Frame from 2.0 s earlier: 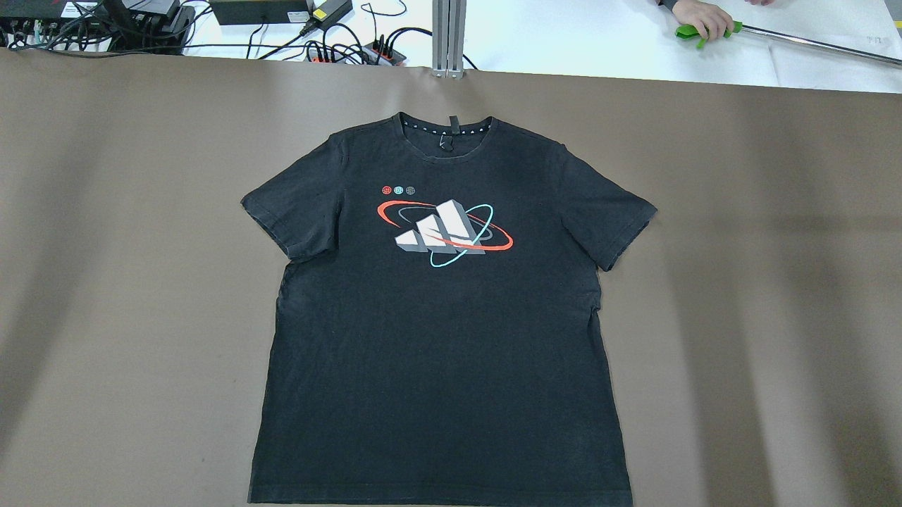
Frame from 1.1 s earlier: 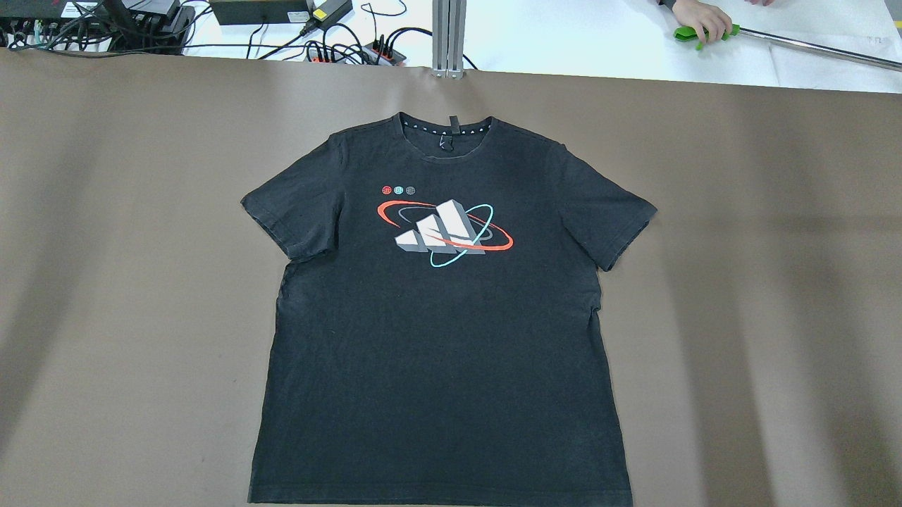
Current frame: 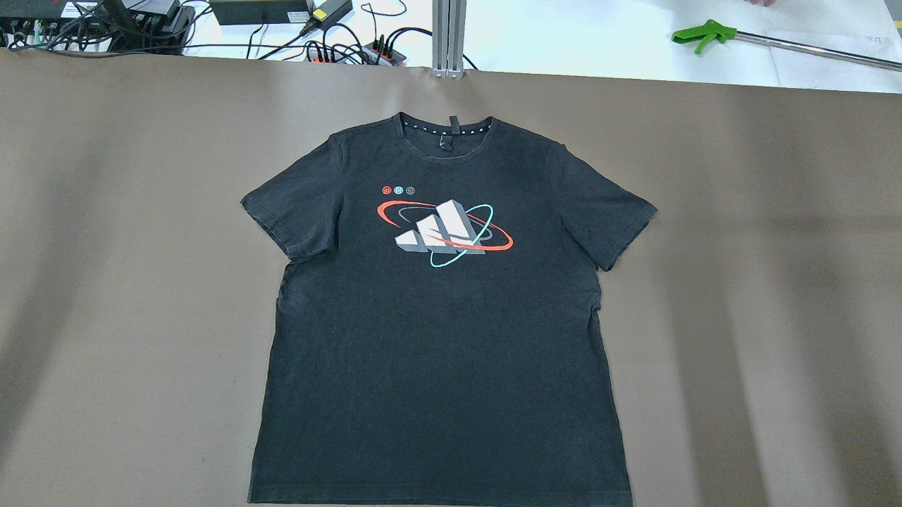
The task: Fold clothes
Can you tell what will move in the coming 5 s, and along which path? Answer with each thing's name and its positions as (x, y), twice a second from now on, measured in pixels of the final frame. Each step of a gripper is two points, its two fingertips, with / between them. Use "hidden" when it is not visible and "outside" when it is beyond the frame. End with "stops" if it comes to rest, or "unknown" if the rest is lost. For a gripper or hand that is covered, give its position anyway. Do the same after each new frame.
robot's left gripper: outside outside/(37, 133) (120, 143)/(165, 153) (187, 140)/(230, 146) (209, 134)/(251, 141) (213, 132)/(256, 139) (217, 130)/(260, 137) stops
robot's right gripper: outside outside (820, 162)/(870, 142) (717, 175)/(761, 165) (659, 191)/(700, 183) (633, 202)/(672, 196) (629, 210)/(668, 203) (626, 217)/(662, 210) (631, 212)/(639, 210) (621, 196)/(622, 196) (582, 171)/(583, 171)

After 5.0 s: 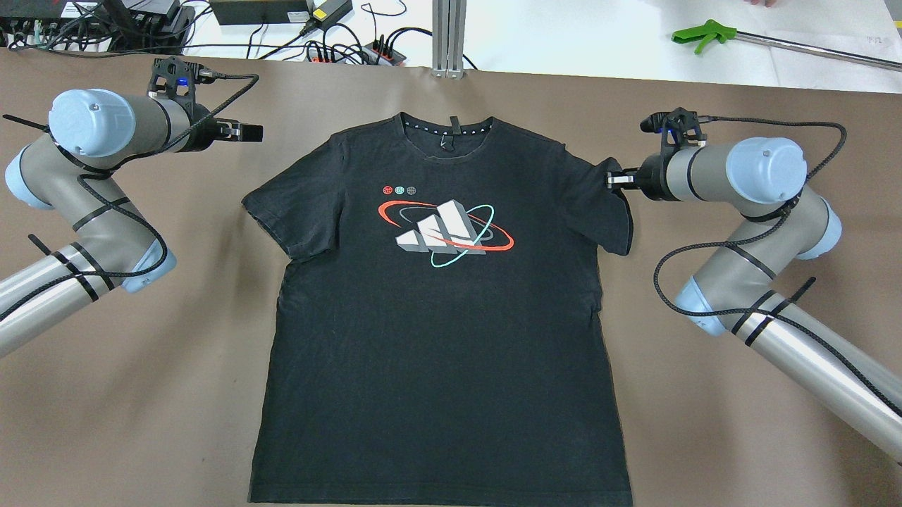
robot's left gripper: (217, 126)/(260, 133) (215, 124)/(258, 130) (219, 121)/(262, 127) (222, 120)/(265, 126) (247, 142)/(289, 148) (249, 180)/(289, 192) (235, 190)/(274, 203) (235, 192)/(272, 204) (256, 197)/(265, 200) (271, 193)/(273, 194) (302, 171)/(304, 171)
robot's right gripper: (577, 170)/(578, 170) (514, 187)/(515, 187) (500, 193)/(502, 193) (490, 188)/(515, 189) (507, 166)/(550, 171) (520, 168)/(562, 173) (522, 173)/(564, 178) stops

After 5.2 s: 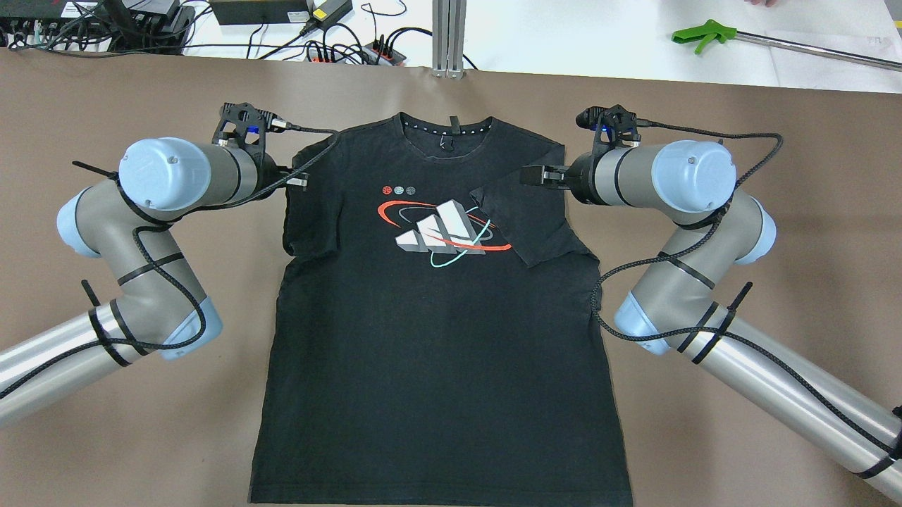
robot's left gripper: (320, 162)/(321, 163) (382, 156)/(384, 156) (391, 159)/(406, 159) (376, 149)/(425, 150) (352, 171)/(402, 166) (313, 219)/(360, 209) (318, 258)/(364, 249) (286, 284)/(328, 273) (273, 326)/(316, 317) (262, 329)/(305, 320) (257, 329)/(301, 320)
robot's right gripper: (524, 179)/(566, 183) (529, 184)/(570, 188) (532, 186)/(573, 190) (530, 184)/(572, 188) (551, 202)/(597, 208) (600, 255)/(646, 265) (673, 321)/(716, 333) (652, 367)/(692, 382) (613, 428)/(653, 440) (601, 464)/(642, 474) (594, 474)/(635, 482)

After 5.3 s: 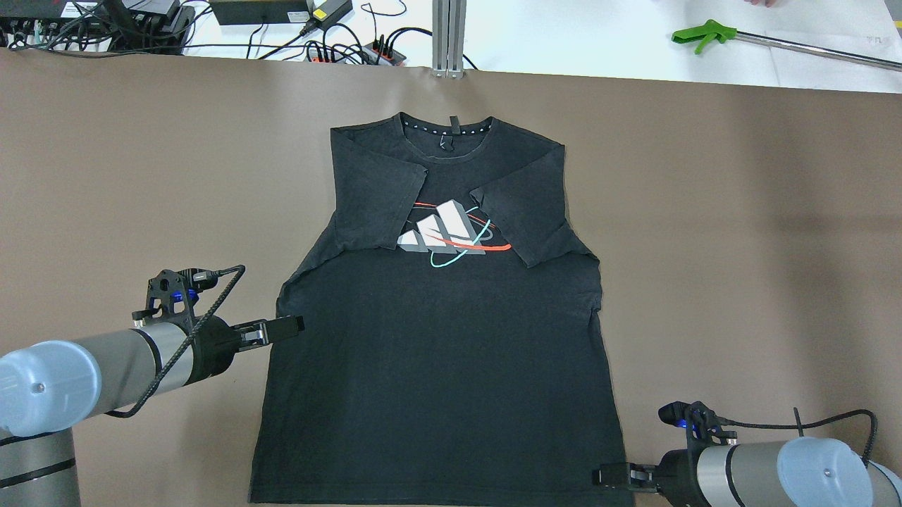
robot's left gripper: (258, 329)/(302, 320) (260, 329)/(304, 320) (259, 331)/(303, 323) (270, 376)/(314, 365) (261, 426)/(305, 415) (251, 459)/(294, 449) (245, 474)/(288, 466) (245, 483)/(288, 476) (248, 484)/(291, 477) (259, 476)/(287, 472) (276, 470)/(278, 470)
robot's right gripper: (593, 474)/(633, 481) (604, 473)/(609, 474) (596, 471)/(596, 472) (593, 466)/(594, 466) (592, 459)/(593, 459) stops

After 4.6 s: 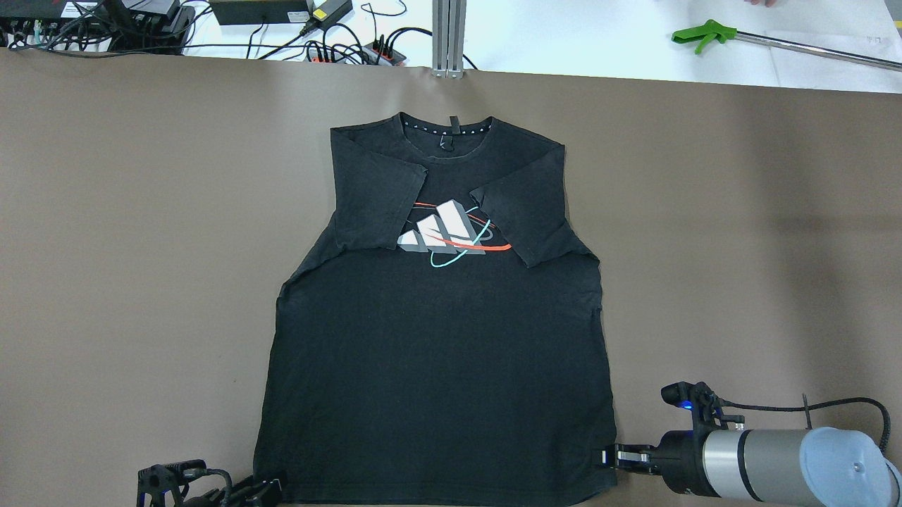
black printed T-shirt: (443, 320) (443, 320) (446, 321) (454, 335) (475, 360) (475, 359) (474, 349) (476, 319) (474, 304) (477, 297) (483, 286)
robot's left gripper: (262, 474)/(285, 471) (277, 470)/(279, 470) (285, 472)/(286, 471) (259, 492)/(260, 492) outside outside (295, 419)/(296, 418) (314, 331)/(315, 330) (288, 281)/(289, 281) (294, 260)/(295, 259) (310, 233)/(311, 233)
robot's right gripper: (592, 454)/(593, 454) (591, 454)/(592, 454) (614, 464)/(615, 464) outside outside (667, 453)/(668, 453) (634, 364)/(635, 365) (649, 311)/(650, 311) (653, 275)/(653, 275) (654, 237)/(655, 237) (644, 205)/(645, 205)

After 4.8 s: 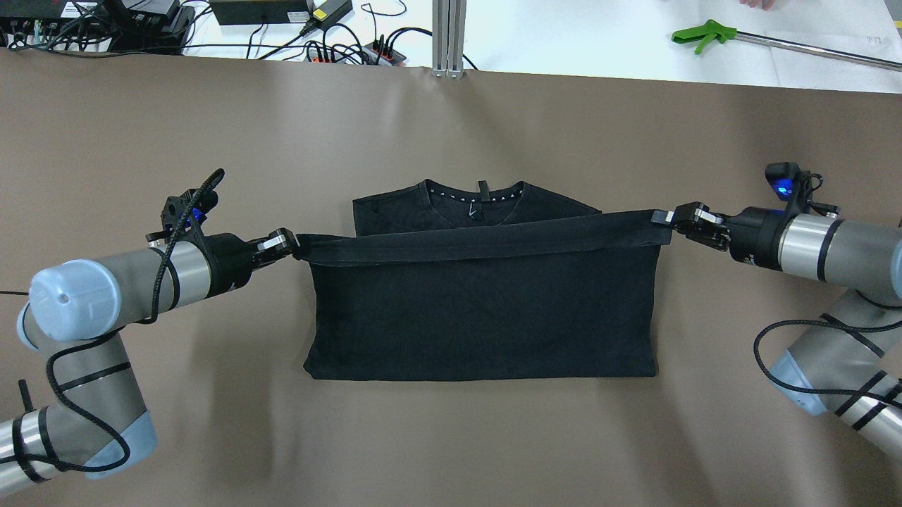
black printed T-shirt: (482, 289) (485, 283) (486, 281) (486, 279) (487, 277) stops
robot's left gripper: (304, 243)/(305, 242) (322, 223)/(323, 222) (337, 213)/(338, 213) (340, 205)/(341, 205) (329, 197)/(331, 196) (329, 195)/(330, 194) (328, 192)/(329, 192) (330, 191)/(331, 190) (339, 188)/(341, 187) (334, 189)/(351, 180) (333, 182)/(371, 162)
robot's right gripper: (651, 215)/(651, 215) (635, 197)/(636, 198) (629, 195)/(630, 195) (631, 196)/(631, 197) (638, 196)/(638, 197) (640, 196)/(640, 196) (646, 195)/(646, 195) (645, 181)/(646, 182) (640, 178)/(641, 179) (637, 174)/(655, 189) (645, 208)/(676, 234)

